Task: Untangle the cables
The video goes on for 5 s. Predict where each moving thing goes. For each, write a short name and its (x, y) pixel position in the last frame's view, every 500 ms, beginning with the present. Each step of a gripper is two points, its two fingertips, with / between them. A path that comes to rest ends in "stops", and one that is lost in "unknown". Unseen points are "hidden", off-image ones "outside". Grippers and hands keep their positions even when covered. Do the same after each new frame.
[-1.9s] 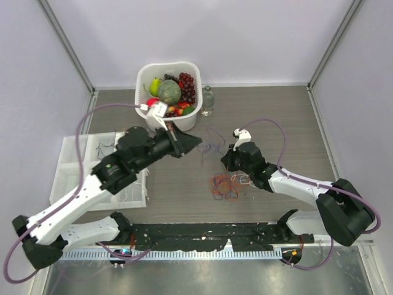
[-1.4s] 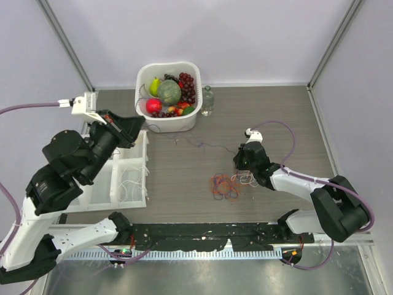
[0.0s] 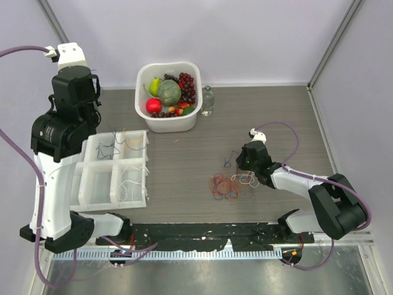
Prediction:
long purple cable: (120, 138) (106, 153) (93, 167) (90, 160) (87, 154) (93, 164) (102, 178) (105, 183) stops
robot's left gripper: (80, 90)/(80, 90) (41, 75)/(42, 75) (77, 133)/(77, 132) (49, 109)/(49, 108) (52, 113)/(53, 113) (67, 133)/(67, 133) (77, 168)/(77, 168) (100, 182)/(101, 182) (98, 189)/(98, 188) (102, 192)/(102, 192) (88, 188)/(95, 168)

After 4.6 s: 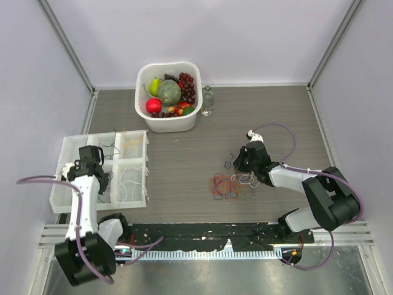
short purple cable: (230, 160) (230, 160) (207, 176) (213, 169) (211, 172) (208, 174) (186, 163) (139, 159) (103, 178) hidden hidden
robot's left gripper: (102, 190)/(102, 189) (87, 182)/(94, 163) (167, 155)/(178, 153) (203, 168)/(215, 174) (211, 166)/(220, 169) (213, 167)/(217, 169) (194, 151)/(194, 151) (113, 123)/(113, 123) (88, 160)/(88, 160) (93, 173)/(93, 173) (87, 178)/(98, 161)
robot's right gripper: (235, 164)/(235, 164) (234, 164)/(234, 164) (215, 173)/(215, 173) (215, 173)/(216, 173) (213, 177)/(213, 177) (215, 175)/(215, 175) (215, 172)/(229, 168) (229, 166)/(243, 165) stops

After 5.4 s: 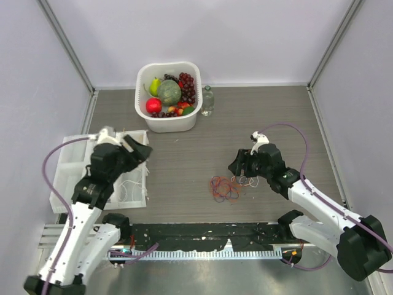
long purple cable: (224, 189) (224, 189) (224, 189) (224, 189) (221, 181) (192, 147) (181, 153) (190, 172) (197, 182) (201, 186) (200, 191)
short orange cable: (224, 187) (224, 187) (224, 187) (224, 187) (221, 184) (224, 180) (229, 178) stops
long orange cable: (226, 188) (226, 188) (226, 188) (226, 188) (224, 187) (227, 183) (231, 181) stops
dark blue cable: (244, 178) (242, 169) (242, 167) (242, 167) hidden (243, 165) stops
robot's left gripper: (139, 157)/(152, 148) (206, 178)/(217, 180) (215, 176)/(221, 177) (217, 178)/(218, 178) (222, 170)/(222, 170) (175, 107)/(175, 107) (177, 122)/(177, 122) (181, 163)/(181, 163) (193, 170)/(197, 172) (198, 170)/(216, 175) (207, 174)/(214, 177)
robot's right gripper: (229, 167)/(242, 167) (227, 182)/(233, 182) (226, 186)/(231, 186) (225, 186)/(232, 186) (217, 180)/(224, 180) (230, 180)/(238, 182) (233, 172)/(245, 174) (236, 164)/(250, 164) stops

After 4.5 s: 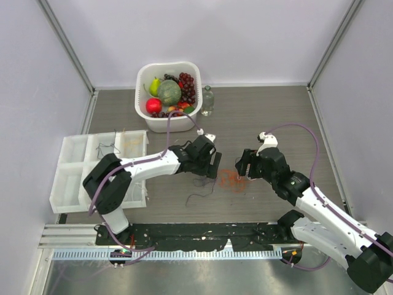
long purple cable: (201, 187) (200, 192) (197, 192) (147, 173) (85, 166) (103, 181) (105, 185) (101, 186) stops
robot's left gripper: (199, 170)/(216, 175) (208, 175)/(213, 177) (208, 173)/(209, 173) (153, 143)/(153, 143) (74, 143)/(75, 143) (94, 163)/(94, 163) (100, 176)/(100, 175) (89, 179)/(102, 158) (162, 162)/(178, 159) (214, 173)/(225, 176) (226, 177)/(228, 177)
robot's right gripper: (237, 165)/(251, 165) (237, 166)/(251, 165) (237, 165)/(251, 165) (236, 166)/(251, 165) (236, 166)/(250, 165) (235, 166)/(249, 165) (235, 166)/(249, 165) (235, 166)/(249, 165) (235, 172)/(246, 171) (236, 169)/(244, 169) (237, 169)/(243, 169)

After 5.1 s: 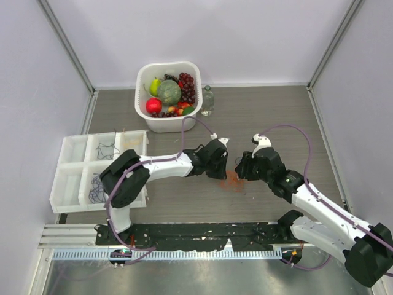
short orange cable: (231, 178) (215, 168) (188, 156) (136, 143) (184, 162) (179, 184) (184, 193) (188, 193) (173, 174) (117, 122) (93, 136)
long orange cable: (233, 181) (229, 185) (228, 189) (234, 189) stops
robot's left gripper: (225, 177)/(226, 177) (225, 171)/(225, 171) (181, 148)/(181, 148) (132, 119)/(133, 120) (173, 148)/(173, 148) (181, 172)/(182, 173) (178, 175)/(198, 182) (182, 184)/(198, 190) (187, 177)/(187, 177) (107, 118)/(108, 118) (65, 136)/(65, 135)
robot's right gripper: (236, 169)/(243, 169) (231, 173)/(237, 172) (237, 170)/(238, 170) (244, 172)/(248, 173) (242, 171)/(248, 172) stops

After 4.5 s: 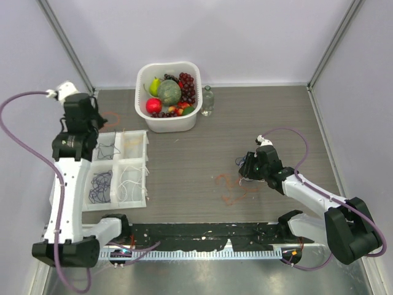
short orange cable: (109, 121) (92, 138) (79, 151) (74, 155) stops
long orange cable: (234, 189) (234, 189) (234, 189) (234, 189) (234, 189) (224, 177) (202, 156) (157, 143) (184, 166) (209, 187) (211, 187)
robot's left gripper: (95, 117)/(96, 117) (65, 138)/(66, 138) (64, 155)/(73, 140) (175, 154)/(191, 151) (212, 176)/(224, 180) (213, 168)/(214, 169) (176, 139)/(176, 139) (92, 118)/(93, 118) (151, 139)/(151, 139) (208, 183)/(209, 184) (216, 180)/(228, 188)
robot's right gripper: (240, 171)/(246, 172) (239, 171)/(246, 172) (239, 171)/(246, 172) (239, 171)/(246, 172) (239, 171)/(246, 172) (238, 175)/(244, 175) (240, 169)/(246, 170) (246, 168)/(259, 171) (247, 167)/(262, 171) stops

